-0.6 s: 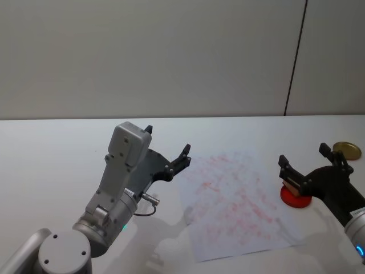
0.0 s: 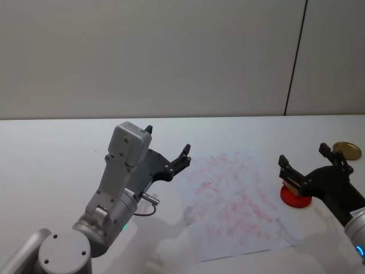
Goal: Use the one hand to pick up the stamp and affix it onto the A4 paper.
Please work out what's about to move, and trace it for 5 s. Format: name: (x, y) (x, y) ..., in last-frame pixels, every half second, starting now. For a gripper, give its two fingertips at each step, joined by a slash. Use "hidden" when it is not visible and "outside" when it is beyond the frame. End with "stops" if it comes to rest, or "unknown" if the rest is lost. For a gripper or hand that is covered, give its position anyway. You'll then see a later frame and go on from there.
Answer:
wooden block stamp: (294, 184) (294, 184) (294, 184) (294, 184) (292, 183) (290, 182) (285, 181) (271, 180) (257, 196) (254, 205) (251, 214)
robot's right gripper: (276, 166)/(312, 154) (279, 169)/(315, 156) (283, 179)/(315, 166) (279, 190)/(310, 178) (276, 194)/(301, 185) (281, 192)/(292, 188) (280, 187)/(287, 184) (264, 189)/(271, 186) (250, 205)/(256, 201) (243, 220)/(249, 216) (244, 229)/(250, 225)

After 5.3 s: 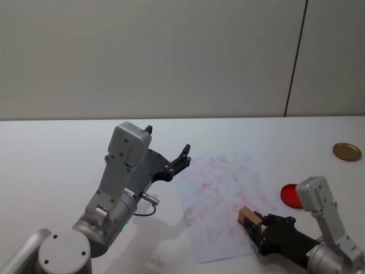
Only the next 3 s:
wooden block stamp: (250, 219) (256, 198) (262, 178) (284, 168) (298, 175) (301, 182) (302, 186)
robot's right gripper: (244, 230)/(250, 225) (246, 221)/(252, 217) (257, 187)/(263, 184) (279, 176)/(286, 172) (291, 183)/(298, 180) (293, 190)/(299, 187) (291, 194)/(301, 190)

